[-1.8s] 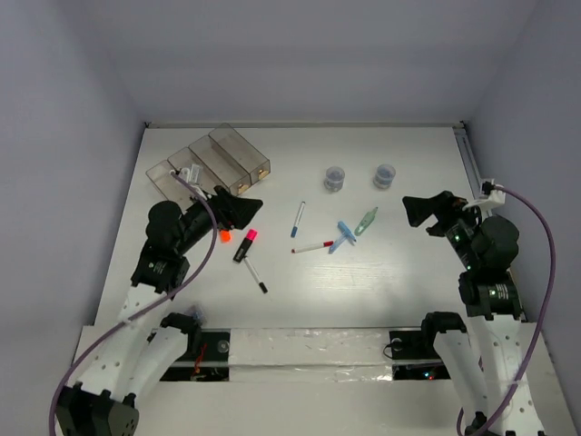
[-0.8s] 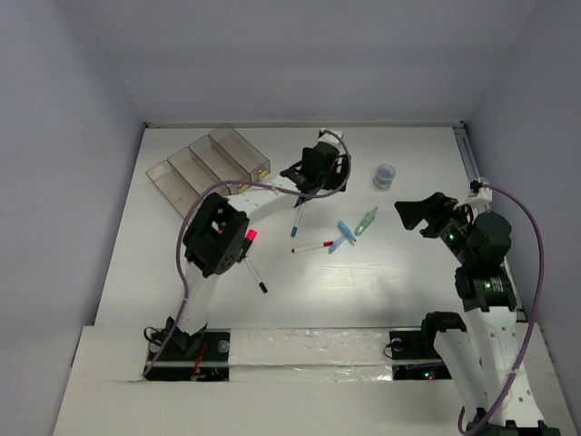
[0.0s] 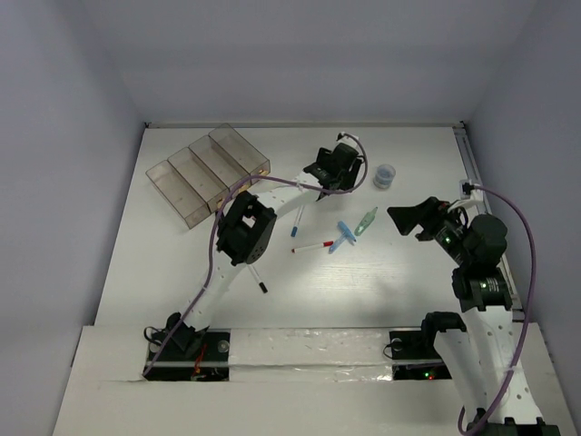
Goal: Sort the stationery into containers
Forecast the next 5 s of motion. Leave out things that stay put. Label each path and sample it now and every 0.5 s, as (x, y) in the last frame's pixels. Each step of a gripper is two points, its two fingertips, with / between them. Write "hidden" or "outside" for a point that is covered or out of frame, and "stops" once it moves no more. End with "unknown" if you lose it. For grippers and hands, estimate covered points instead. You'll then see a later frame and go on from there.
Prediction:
robot's left gripper: (325, 174)/(346, 181) (330, 170)/(346, 175) (320, 146)/(338, 151) (197, 123)/(216, 119) (163, 156)/(181, 150) (173, 159)/(190, 154) (172, 152)/(189, 146) (168, 154)/(194, 147) (239, 119)/(268, 118) (300, 162)/(328, 166) (362, 161)/(389, 167)
robot's right gripper: (388, 208)/(408, 209) (386, 209)/(405, 210) (385, 210)/(404, 210) (376, 220)/(395, 222) (368, 226)/(386, 228) (367, 226)/(385, 227) (366, 226)/(383, 227) (365, 226)/(383, 227) (375, 213)/(396, 222) (396, 170)/(417, 187) (425, 158)/(448, 175)

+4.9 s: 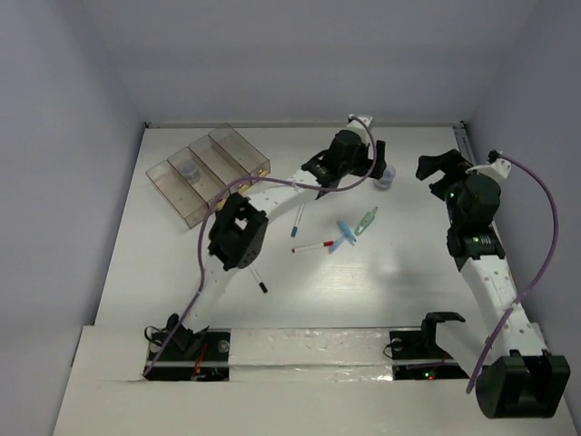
robot's left gripper: (357, 158)/(384, 165) (373, 171)/(401, 178) (377, 168)/(404, 174) (374, 170)/(403, 176) (374, 171)/(394, 175) (375, 173)/(391, 175) (346, 175)/(361, 179) (325, 176)/(348, 182) (335, 168)/(352, 173) (313, 156)/(330, 160) (182, 138)/(201, 131)
robot's right gripper: (424, 157)/(447, 174) (409, 169)/(432, 180) (414, 167)/(439, 174) (411, 170)/(436, 174) (410, 173)/(435, 177) (410, 175)/(435, 178) (402, 184)/(426, 187) (401, 185)/(425, 188) (399, 186)/(423, 188) (393, 193)/(415, 196) (372, 210)/(391, 214)

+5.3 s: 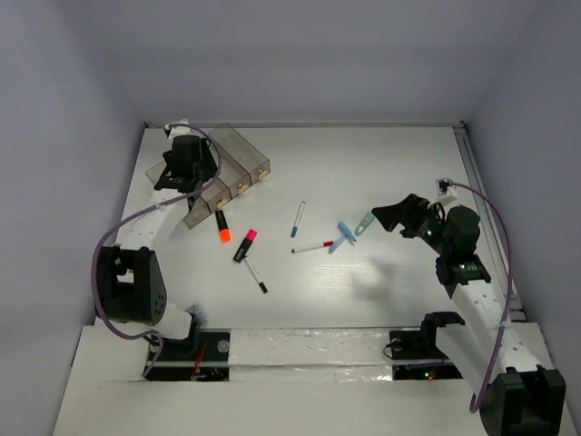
pink-capped black highlighter: (245, 245) (245, 245) (245, 245) (245, 245) (245, 245) (245, 245) hidden hidden hidden (188, 203) (188, 203)
robot's left gripper: (190, 172)/(208, 165) (193, 181)/(211, 175) (189, 181)/(214, 172) (238, 175)/(259, 173) (239, 239)/(258, 236) (237, 244)/(254, 242) (240, 238)/(248, 237) (213, 164)/(221, 160) (164, 185)/(171, 180) (167, 187)/(187, 173) (217, 225)/(239, 217)

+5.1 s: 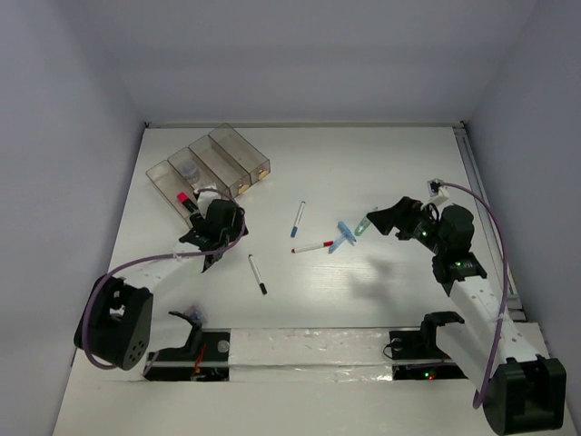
orange-capped black highlighter: hidden hidden (230, 226) (233, 214) (187, 195) (181, 208) hidden (182, 209) stops
blue-capped white marker: (298, 219) (298, 219) (298, 219) (298, 219) (298, 219) (298, 219) (298, 219) (298, 219) (294, 217) (272, 196) (226, 143)
robot's left gripper: (216, 232)/(238, 224) (214, 230)/(229, 224) (225, 227)/(232, 225) (229, 202)/(237, 200) (182, 193)/(188, 188) (170, 200)/(185, 187) (220, 196)/(238, 189) (233, 242)/(250, 236) (232, 243)/(248, 238) (219, 214)/(235, 210) (211, 208)/(227, 204)
robot's right gripper: (367, 214)/(384, 216) (367, 214)/(384, 216) (366, 215)/(384, 216) (366, 215)/(384, 217) (367, 214)/(384, 215) (365, 215)/(383, 216) (339, 226)/(350, 225) (296, 219)/(314, 215) (290, 215)/(294, 214) (275, 193)/(276, 193) (224, 143)/(226, 142)

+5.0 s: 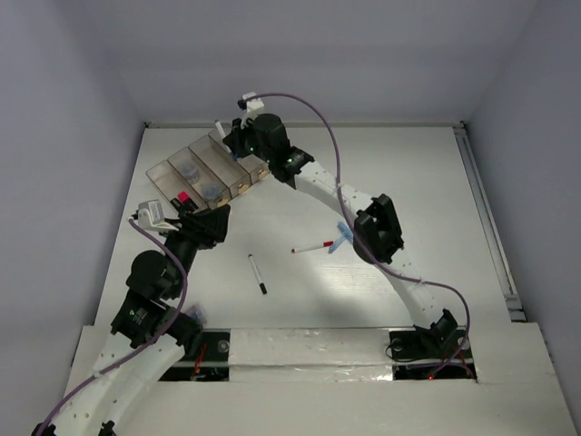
blue-capped white marker: (226, 141) (224, 165) (225, 173) (225, 175) (225, 175) (225, 175) hidden (225, 175) stops
black-capped white marker: (258, 274) (258, 274) (258, 274) (258, 274) (258, 274) hidden hidden hidden (225, 168) stops
robot's left gripper: (211, 208)/(227, 204) (216, 212)/(232, 209) (227, 233)/(245, 226) (250, 264)/(272, 259) (250, 274)/(268, 269) (254, 268)/(256, 267) (233, 178)/(235, 176) (222, 151)/(225, 149) (214, 155)/(224, 149) (213, 136)/(232, 126) (197, 132)/(232, 121)
robot's right gripper: (225, 140)/(226, 139) (222, 159)/(223, 158) (214, 158)/(230, 151) (268, 148)/(289, 138) (319, 216)/(338, 206) (323, 226)/(341, 216) (326, 235)/(344, 226) (324, 237)/(342, 227) (315, 245)/(333, 235) (278, 269)/(287, 256) (225, 299)/(226, 279)

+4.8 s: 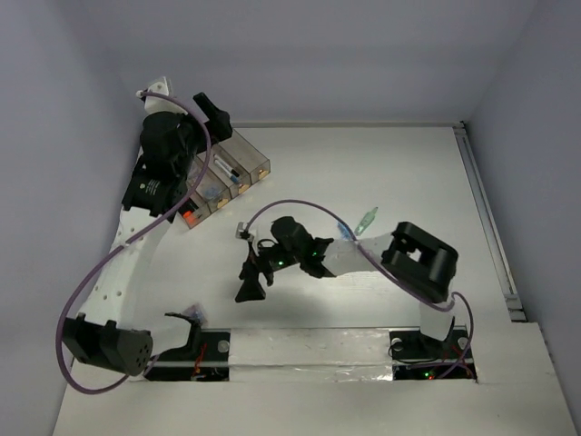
small clear jar of paper clips: (194, 315) (194, 315) (193, 312) (188, 311) (184, 311) (184, 311) hidden hidden (222, 233) (228, 233) (238, 235)
robot's left gripper: (194, 128)/(228, 114) (196, 132)/(232, 124) (195, 133)/(231, 126) (195, 134)/(232, 127) (189, 138)/(225, 129) (187, 152)/(222, 141) (183, 156)/(218, 146) (182, 157)/(217, 148) (186, 167)/(216, 158) (216, 203)/(231, 198) (229, 220)/(242, 215)
robot's right gripper: (236, 299)/(239, 278) (208, 303)/(204, 283) (204, 318)/(195, 299) (198, 318)/(193, 296) (194, 296)/(200, 274) (189, 304)/(191, 280) (179, 320)/(187, 294) (185, 313)/(192, 296) (214, 273)/(223, 256) (229, 248)/(239, 230) (241, 244)/(252, 226)

